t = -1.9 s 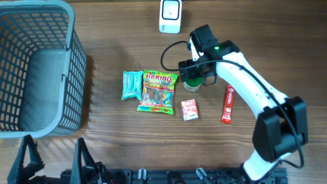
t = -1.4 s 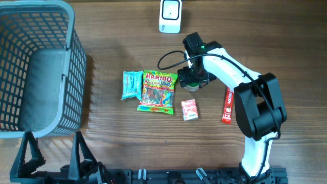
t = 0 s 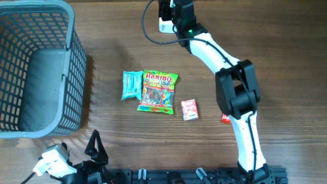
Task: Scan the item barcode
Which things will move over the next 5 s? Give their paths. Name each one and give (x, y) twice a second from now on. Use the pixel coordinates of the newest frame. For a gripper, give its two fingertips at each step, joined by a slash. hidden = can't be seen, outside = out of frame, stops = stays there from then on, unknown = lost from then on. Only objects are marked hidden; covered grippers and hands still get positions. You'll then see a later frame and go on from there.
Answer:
small jar with green lid: hidden hidden (232, 27) (303, 55) hidden hidden hidden (312, 60) stops
small pink packet: (190, 109) (190, 109) (190, 109) (190, 109) (190, 109) (190, 109) (190, 112) (190, 114) (192, 115) (199, 108) (190, 115)
robot's right gripper: outside outside (220, 4)/(238, 7) (302, 46)/(315, 57) (321, 59)/outside (234, 39)/(251, 59) (186, 97)/(201, 116) (178, 106)/(191, 126) (185, 108)/(202, 125) (194, 104)/(208, 113) (178, 116)/(196, 121)

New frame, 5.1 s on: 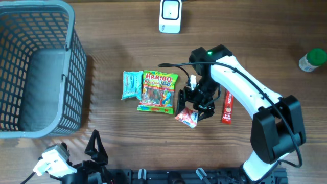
small pink packet: (187, 117) (173, 42) hidden hidden hidden hidden (162, 40) (161, 13) (166, 12) (171, 5) hidden
robot's right gripper: (177, 115)/(195, 121) (173, 31)/(191, 34) (170, 44)/(191, 48) (170, 43)/(190, 50) (171, 44)/(191, 50) (179, 58)/(191, 60) (159, 46)/(169, 50) (155, 14)/(157, 24) (166, 7)/(164, 18) (167, 0)/(167, 5) (258, 10)/(258, 12)

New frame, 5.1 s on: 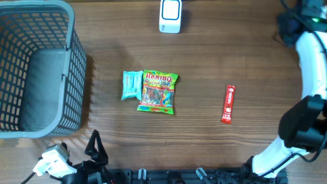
small pink packet: hidden hidden hidden (297, 59) (297, 59) (297, 59) (297, 59) (297, 59) (297, 59) (300, 61) (307, 66)
red Nescafe stick sachet: (228, 104) (228, 104) (228, 104) (228, 104) (193, 95) (149, 73) (159, 50) (169, 26) (202, 18) (255, 39) (293, 63)
robot's right gripper: (287, 26)/(288, 29) (297, 58)/(300, 64) (237, 61)/(255, 77) (227, 100)/(232, 102) (190, 84)/(190, 84) (148, 74)/(148, 73) (146, 65)/(146, 65) (174, 11)/(174, 11) (190, 14)/(190, 14) (290, 43)/(290, 44) (268, 24)/(288, 41)

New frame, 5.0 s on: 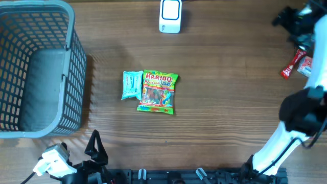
green Haribo candy bag: (157, 92) (157, 92) (156, 90) (150, 81) (167, 82) (192, 62) (187, 21) (211, 36) (289, 77) (306, 85) (306, 87)
robot's right gripper: (268, 24)/(288, 41) (145, 90)/(168, 87) (154, 95)/(157, 95) (148, 82)/(149, 83) (167, 86)/(167, 87) (190, 49)/(191, 49) (184, 3)/(185, 4) (212, 32)/(213, 32) (302, 91)/(302, 92) (236, 24)/(258, 38) (117, 86)/(139, 87)

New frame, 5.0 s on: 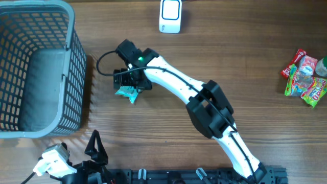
teal wipes packet: (131, 85) (130, 88) (133, 93) (147, 91) (162, 89) (171, 20) (177, 9) (265, 40) (276, 60) stops
robot's right gripper: (117, 86)/(139, 87) (125, 81)/(144, 86) (132, 87)/(146, 89) (175, 94)/(177, 95) (166, 89)/(167, 91) (177, 11)/(178, 14) (182, 4)/(183, 6) (279, 37)/(280, 40) (300, 5)/(317, 31) (323, 35)/outside (302, 80)/outside

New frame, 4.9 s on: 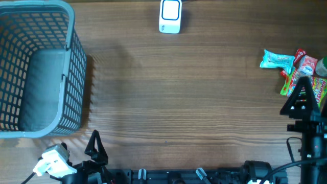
robot's left gripper: (67, 142)/(95, 132) (67, 142)/(95, 132) (67, 142)/(95, 132) (67, 142)/(95, 132) (67, 142)/(95, 132) (67, 142)/(95, 132) (67, 142)/(95, 132) (67, 142)/(95, 132) (60, 128)/(89, 120) (86, 104)/(110, 101) (84, 100)/(108, 96)
robot's right gripper: (304, 77)/outside (292, 82)/outside (298, 108)/outside (264, 86)/(294, 89) (254, 90)/(277, 97) (251, 91)/(278, 97) stops

